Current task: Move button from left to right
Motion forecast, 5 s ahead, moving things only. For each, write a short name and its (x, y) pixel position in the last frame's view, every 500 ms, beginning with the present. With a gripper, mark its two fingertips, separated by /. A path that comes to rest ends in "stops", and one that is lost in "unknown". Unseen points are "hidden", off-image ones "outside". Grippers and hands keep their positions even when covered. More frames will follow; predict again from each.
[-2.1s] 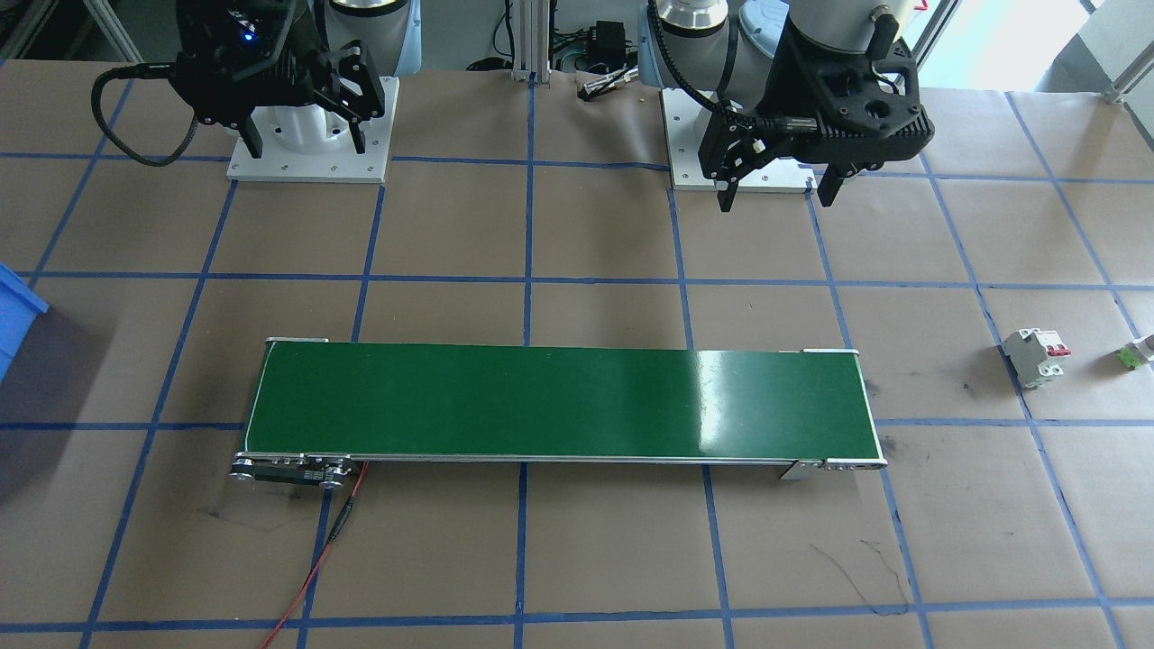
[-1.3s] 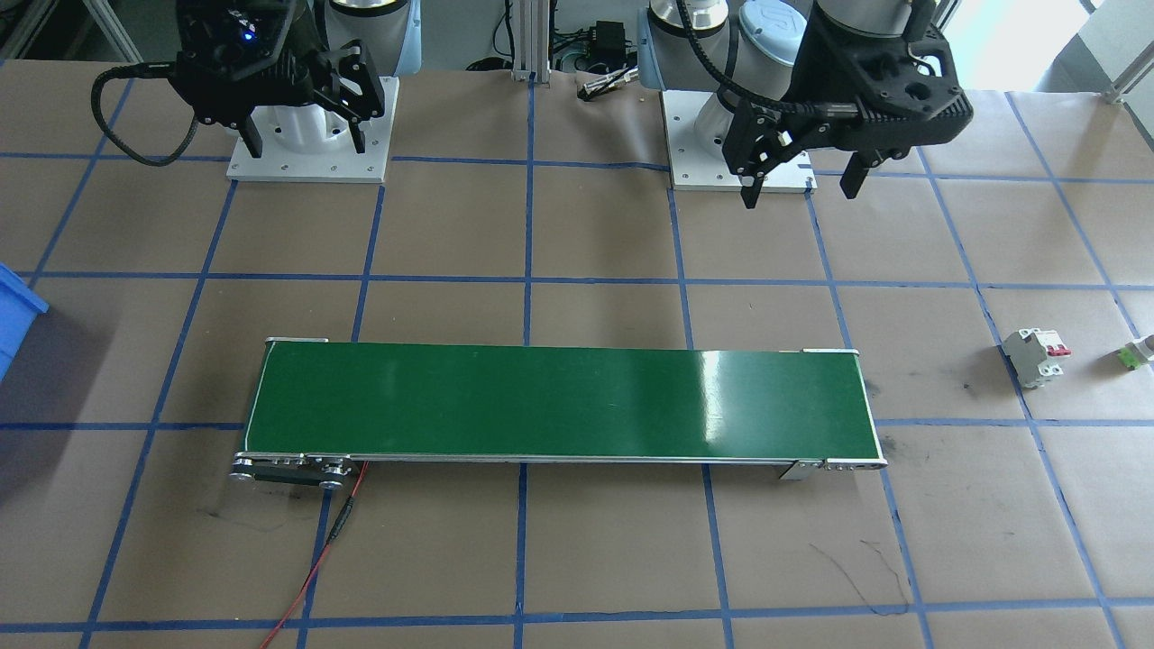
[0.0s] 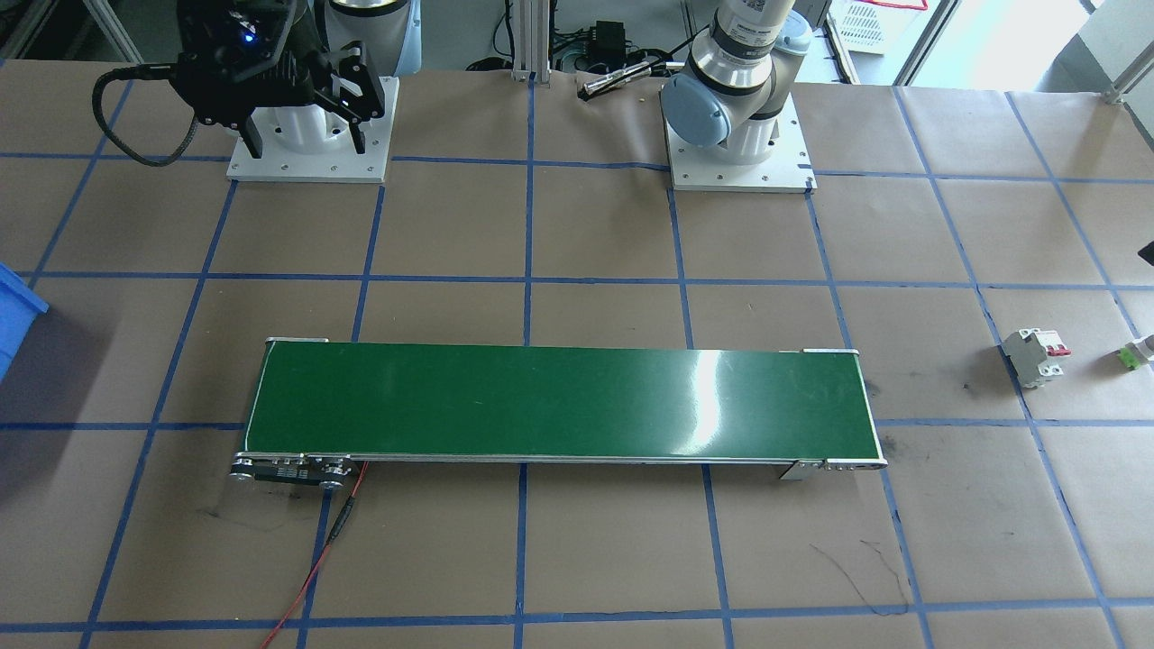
green push button with white body: (1136, 353) (1136, 353) (1136, 353) (1136, 353) (1137, 353) (1142, 351) (1147, 349) (1150, 348) hidden hidden (917, 278)
right gripper: outside outside outside outside (1131, 346)/(1149, 357) (1134, 345)/(1150, 355) (1138, 343)/(1151, 353) (1140, 343)/(1152, 352) outside outside (910, 266)/(921, 286)

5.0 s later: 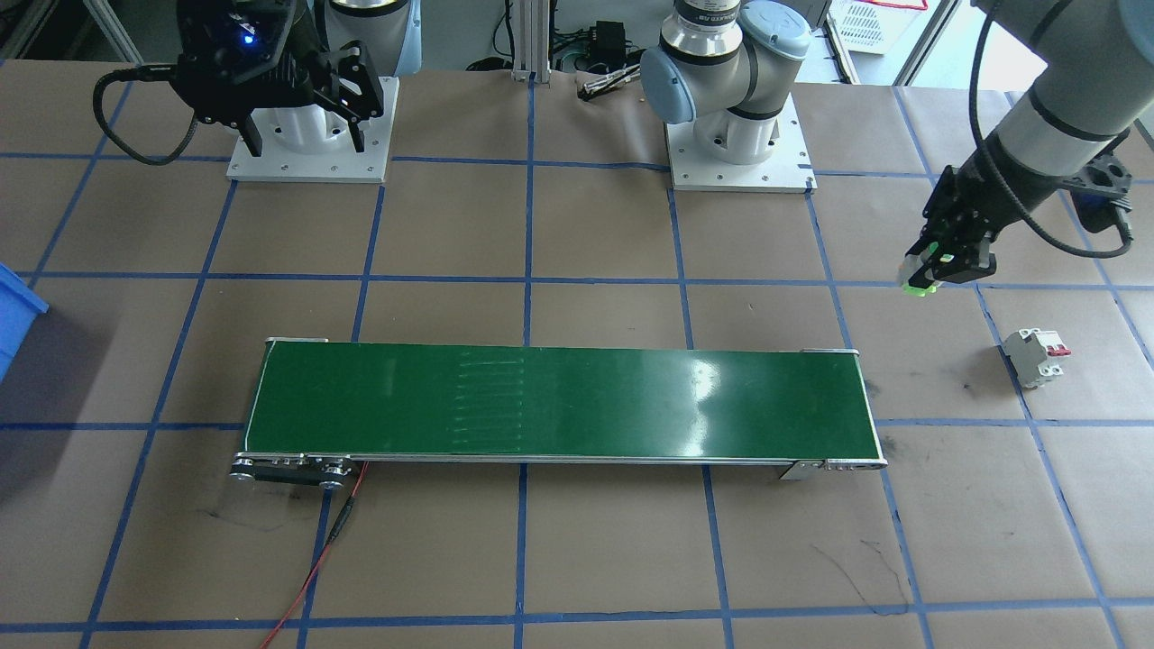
green push button with white body: (918, 278) (887, 328) (858, 376) (851, 390) (844, 404) (831, 411) (807, 408) (772, 406) (720, 405) (667, 404) (614, 403)
left gripper: (256, 155)/(361, 150) (256, 155)/(361, 150) (256, 155)/(361, 150) (256, 154)/(361, 149) (256, 154)/(361, 148) (256, 153)/(361, 148) (256, 153)/(361, 148) (258, 159)/(362, 153) (288, 225)/(377, 218) (350, 355)/(404, 352) (361, 388)/(413, 384)
right gripper: (911, 265)/(921, 285) (881, 315)/(892, 337) (853, 363)/(863, 387) (847, 377)/(857, 401) (840, 390)/(850, 416) (835, 394)/(845, 427) (829, 381)/(844, 429) (842, 370)/(853, 426) (839, 346)/(861, 376) (784, 302)/(850, 279) (756, 262)/(841, 233)

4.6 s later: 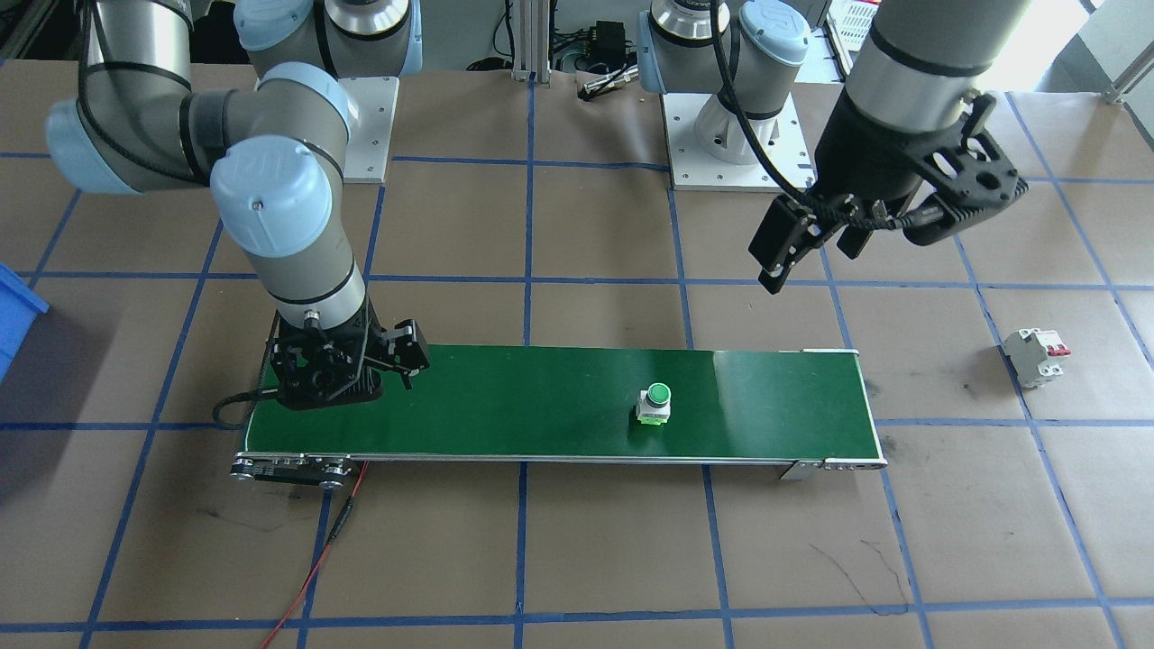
green push button with white body: (653, 404) (601, 403) (549, 402) (497, 402) (443, 402) (389, 401) (303, 393) hidden hidden hidden hidden
left gripper: (366, 388)/(411, 386) (359, 388)/(414, 383) (351, 389)/(417, 380) (352, 393)/(423, 385) (369, 403)/(438, 405) (364, 404)/(411, 408) (292, 391)/(324, 396) outside outside outside outside
right gripper: (770, 290)/(847, 254) (752, 252)/(839, 226) (734, 214)/(831, 198) (721, 184)/(825, 175) (718, 175)/(822, 166) stops

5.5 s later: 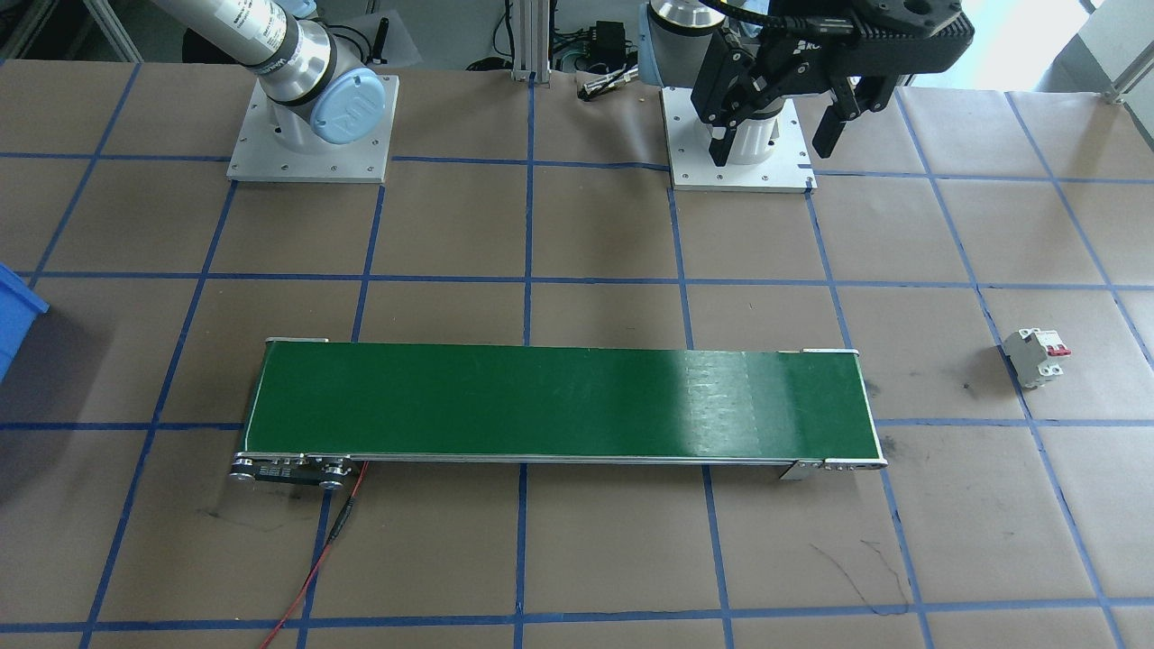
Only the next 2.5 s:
left gripper: outside outside outside (117, 249)/(222, 211) (174, 236)/(278, 207) (270, 215)/(373, 199)

